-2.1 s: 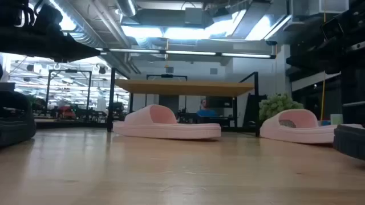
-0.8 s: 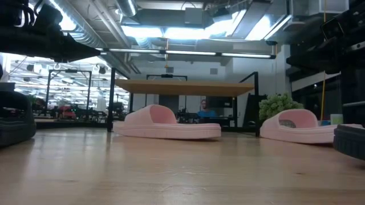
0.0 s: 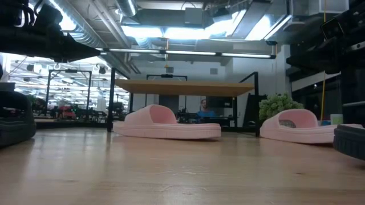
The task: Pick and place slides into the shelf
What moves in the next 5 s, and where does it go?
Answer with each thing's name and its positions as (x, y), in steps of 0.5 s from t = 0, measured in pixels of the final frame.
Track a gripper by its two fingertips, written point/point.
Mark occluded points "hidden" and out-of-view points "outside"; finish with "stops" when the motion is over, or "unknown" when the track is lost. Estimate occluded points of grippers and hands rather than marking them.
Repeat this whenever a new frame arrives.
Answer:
robot's left gripper: (101, 53)/(101, 53) (101, 53)/(101, 53) (101, 53)/(101, 53) (101, 53)/(101, 53) (101, 53)/(101, 53) (101, 53)/(101, 53) (96, 43)/(96, 43) (93, 42)/(93, 42) (102, 43)/(102, 43) (115, 70)/(115, 70) (124, 84)/(124, 84)
robot's right gripper: (289, 59)/(286, 61) (289, 59)/(286, 61) (289, 59)/(286, 61) (289, 59)/(286, 61) (289, 53)/(285, 55) (289, 52)/(285, 55) (288, 49)/(285, 51) stops

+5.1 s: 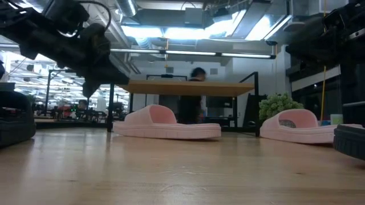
pink slide sandal: (165, 124) (165, 124) (165, 124) (168, 124) (171, 125) (181, 125) (184, 124) (190, 103) (204, 81) (215, 61) (214, 45)
robot's left gripper: (129, 81)/(129, 81) (130, 86)/(131, 82) (124, 105)/(127, 98) (126, 119)/(130, 113) (132, 121)/(136, 114) (144, 122)/(147, 115) (151, 115)/(151, 115) (158, 87)/(158, 87) (161, 58)/(161, 58) (183, 47)/(183, 47) (179, 30)/(179, 30)
robot's right gripper: (288, 47)/(285, 49) (288, 47)/(285, 49) (288, 47)/(285, 49) (288, 47)/(285, 49) (288, 47)/(285, 49) (288, 48)/(285, 50) (289, 51)/(285, 53) (288, 49)/(285, 51) (289, 28)/(286, 31) (269, 16)/(266, 18) (235, 16)/(233, 16)

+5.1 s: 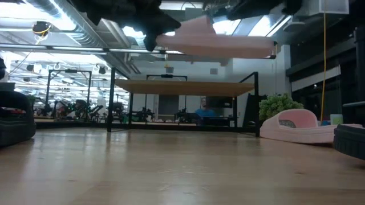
pink slide sandal: (213, 42) (210, 47) (208, 49) (208, 48) (209, 48) (210, 46) (210, 44) (211, 44) (213, 44) (214, 41) (213, 35)
robot's left gripper: (178, 26)/(178, 26) (176, 31)/(176, 31) (175, 33)/(175, 33) (175, 33)/(175, 33) (175, 32)/(175, 32) (176, 30)/(176, 30) (176, 30)/(176, 30) (176, 30)/(176, 30) (178, 35)/(178, 31) (170, 18)/(170, 14) (156, 9)/(156, 9)
robot's right gripper: (227, 18)/(225, 17) (205, 22)/(204, 19) (210, 23)/(208, 20) (212, 24)/(208, 18) (211, 32)/(206, 25) (206, 31)/(202, 25) (202, 27)/(199, 21) (201, 25)/(201, 24) (202, 25)/(202, 25) (206, 27)/(206, 27) (208, 13)/(208, 13)

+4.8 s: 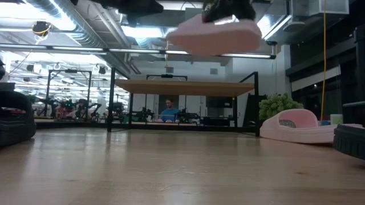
pink slide sandal: (214, 36) (213, 33) (215, 40) (215, 44) (216, 59) (221, 65) (226, 72) stops
robot's left gripper: (161, 8)/(161, 8) (154, 18)/(153, 18) (152, 19)/(152, 19) (151, 24)/(151, 24) (151, 25)/(151, 25) (151, 26)/(151, 26) stops
robot's right gripper: (206, 19)/(206, 19) (206, 23)/(206, 23) (211, 33)/(212, 32) (213, 37)/(213, 37) (213, 52)/(213, 52) (215, 60)/(216, 60) (220, 67)/(220, 67) stops

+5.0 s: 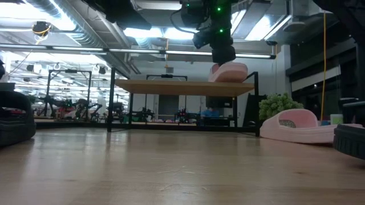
robot's left gripper: (149, 28)/(149, 28) (149, 29)/(149, 29) (149, 29)/(149, 29) (148, 30)/(148, 30) (148, 30)/(148, 30) (148, 30)/(148, 30) (148, 30)/(148, 30) (148, 30)/(148, 30) (148, 30)/(148, 30) (147, 27)/(147, 27) (146, 20)/(146, 20)
robot's right gripper: (221, 67)/(221, 67) (223, 72)/(223, 71) (220, 67)/(220, 67) (222, 71)/(222, 71) (222, 71)/(222, 71) (223, 73)/(222, 70) (223, 73)/(221, 68) (219, 59)/(217, 54) (214, 23)/(217, 20) (235, 28)/(235, 28) (259, 36)/(259, 36)

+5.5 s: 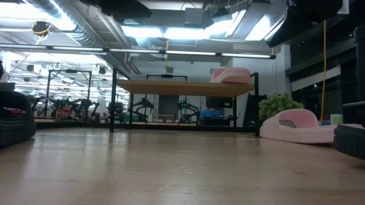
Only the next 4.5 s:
robot's left gripper: (150, 14)/(150, 14) (140, 29)/(140, 29) (128, 22)/(128, 22) (127, 23)/(127, 23) (127, 24)/(127, 24) stops
robot's right gripper: (269, 46)/(269, 46) (271, 50)/(271, 50) (268, 57)/(268, 57) (272, 82)/(271, 81) (284, 87)/(279, 83) (294, 105)/(288, 100) (292, 114)/(287, 109) (287, 115)/(284, 111) stops

